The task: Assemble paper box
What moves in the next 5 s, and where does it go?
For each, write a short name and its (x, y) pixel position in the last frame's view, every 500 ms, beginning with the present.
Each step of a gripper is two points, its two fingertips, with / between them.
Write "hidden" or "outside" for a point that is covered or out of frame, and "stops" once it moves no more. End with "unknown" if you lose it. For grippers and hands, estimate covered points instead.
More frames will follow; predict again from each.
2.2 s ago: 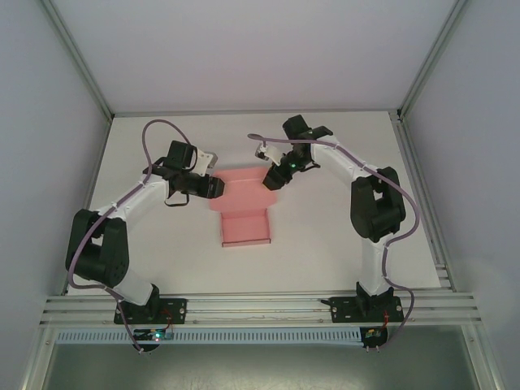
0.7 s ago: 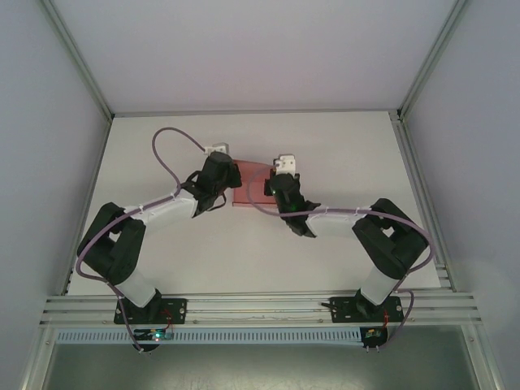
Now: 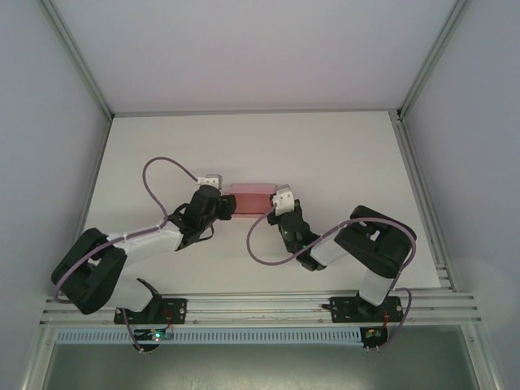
pink paper box: (253, 200) (253, 204) (252, 205) (251, 205) (251, 206) (252, 206) (252, 206) (256, 198) (271, 189) (272, 186) (270, 194)
robot's left gripper: (222, 197)/(233, 197) (199, 189)/(227, 185) (221, 194)/(236, 187) (231, 199)/(239, 195) (232, 200)/(237, 197) (231, 198)/(232, 197) (230, 198)/(231, 196) (223, 191)/(230, 187) (245, 174)/(265, 198) (250, 175)/(263, 203) (257, 181)/(262, 191)
robot's right gripper: (274, 191)/(274, 191) (274, 197)/(274, 197) (272, 203)/(273, 202) (268, 214)/(280, 205) (278, 232)/(301, 214) (274, 193)/(296, 194) (259, 198)/(272, 202) (259, 190)/(265, 193) (278, 181)/(282, 189) (280, 173)/(284, 184) (281, 166)/(288, 192)

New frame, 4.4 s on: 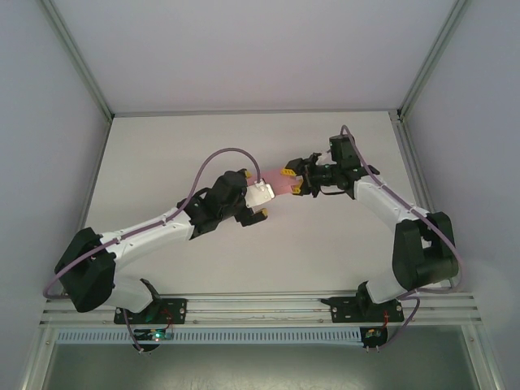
pink paper box: (272, 184) (270, 192) (269, 200) (266, 204) stops
robot's left gripper: (251, 178)/(265, 206) (256, 181)/(261, 193) (249, 192)/(253, 202) (245, 204)/(247, 213) (249, 204)/(250, 213) (249, 203)/(251, 212) (249, 203)/(251, 212) (249, 202)/(251, 211) (248, 202)/(251, 211) (249, 202)/(252, 210) (253, 201)/(256, 209)
robot's right gripper: (280, 172)/(284, 183) (281, 170)/(286, 189) (318, 149)/(337, 165) (288, 184)/(308, 173) (280, 195)/(285, 192) (281, 196)/(288, 191) (282, 190)/(289, 186) (282, 188)/(282, 188) (279, 190)/(279, 190) (281, 190)/(281, 190) (286, 194)/(286, 194)

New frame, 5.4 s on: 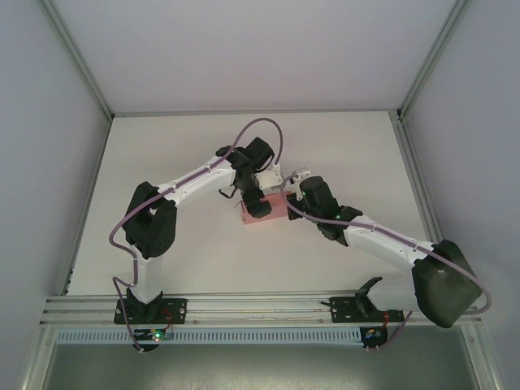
robot's left gripper: (255, 186)/(265, 210) (240, 178)/(256, 196) (243, 195)/(246, 197) (247, 195)/(247, 195) (244, 196)/(244, 196) (241, 201)/(241, 201) (241, 209)/(241, 209) (248, 203)/(248, 203) (249, 202)/(249, 202) (242, 207)/(256, 209) (234, 197)/(255, 189)
robot's right gripper: (288, 195)/(288, 195) (291, 197)/(292, 196) (290, 196)/(291, 196) (291, 199)/(291, 199) (287, 199)/(287, 199) (285, 200)/(285, 200) (282, 201)/(287, 200) (273, 195)/(300, 189) (285, 191)/(297, 193) (289, 191)/(293, 192) (290, 192)/(294, 193)

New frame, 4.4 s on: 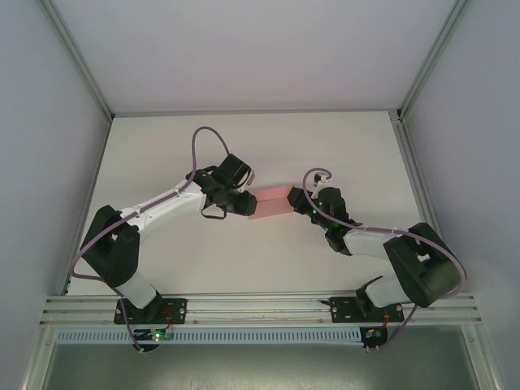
robot's left gripper: (244, 205)/(253, 207) (233, 197)/(257, 192) (243, 201)/(253, 195) (251, 195)/(252, 195) (254, 189)/(260, 189) (243, 183)/(266, 183) (205, 158)/(234, 159) (158, 196)/(188, 189) (156, 198)/(186, 190) stops
robot's right gripper: (289, 191)/(293, 192) (290, 192)/(294, 193) (290, 191)/(293, 192) (291, 190)/(294, 190) (295, 187)/(299, 188) (287, 184)/(308, 186) (271, 189)/(285, 163) (272, 199)/(268, 173) (277, 198)/(277, 190) (275, 189)/(275, 179) (277, 224)/(280, 198)

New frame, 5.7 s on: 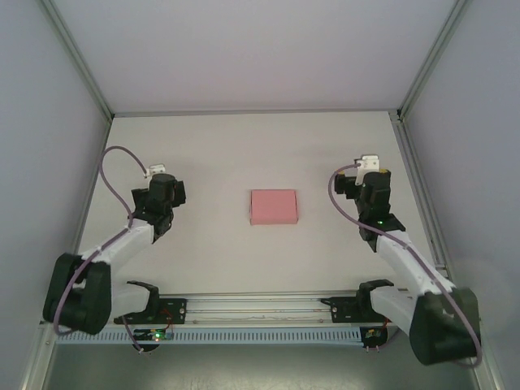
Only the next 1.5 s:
robot's right gripper: (341, 170)/(372, 168) (334, 188)/(361, 186) (338, 173)/(366, 172) (338, 174)/(366, 173)

